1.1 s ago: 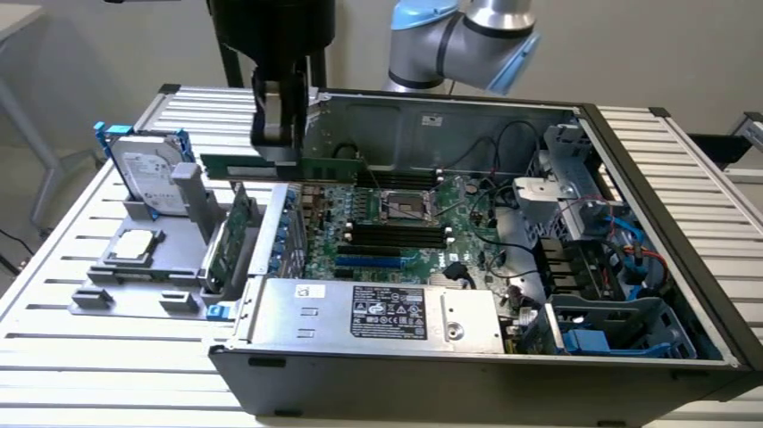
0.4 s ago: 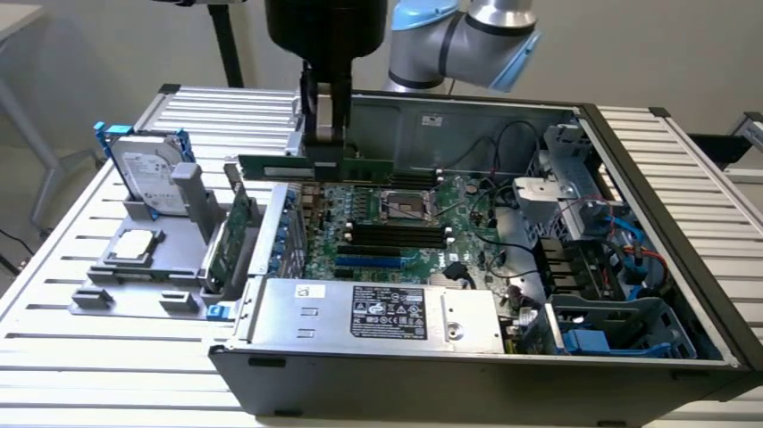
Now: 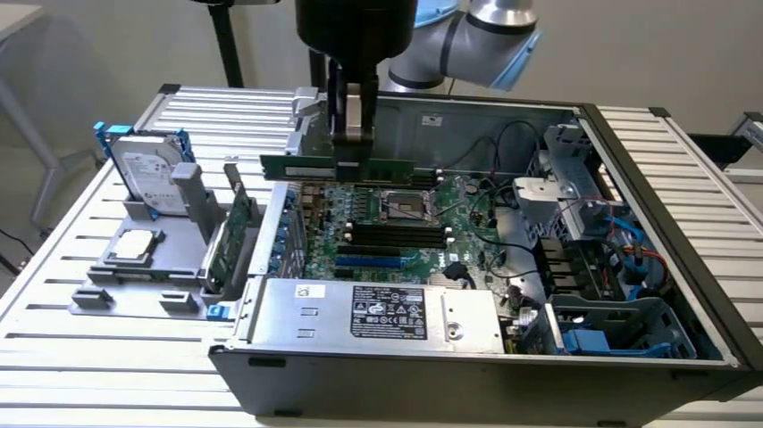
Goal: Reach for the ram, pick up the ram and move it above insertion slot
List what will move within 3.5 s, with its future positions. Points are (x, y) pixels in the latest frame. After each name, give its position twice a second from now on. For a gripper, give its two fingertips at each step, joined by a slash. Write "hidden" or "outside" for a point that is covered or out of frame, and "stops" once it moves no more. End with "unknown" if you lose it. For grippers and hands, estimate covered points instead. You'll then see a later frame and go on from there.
green RAM stick: (337, 169) (363, 167) (382, 162) (397, 156) (405, 153) (412, 152) (418, 151) (420, 149)
gripper: (352, 175)/(353, 178) (377, 174)/(378, 177) (398, 170)/(399, 172) (408, 162)/(409, 165) (417, 158)/(417, 161) (423, 157)/(424, 160) (428, 157)/(429, 160) (430, 156)/(431, 158)

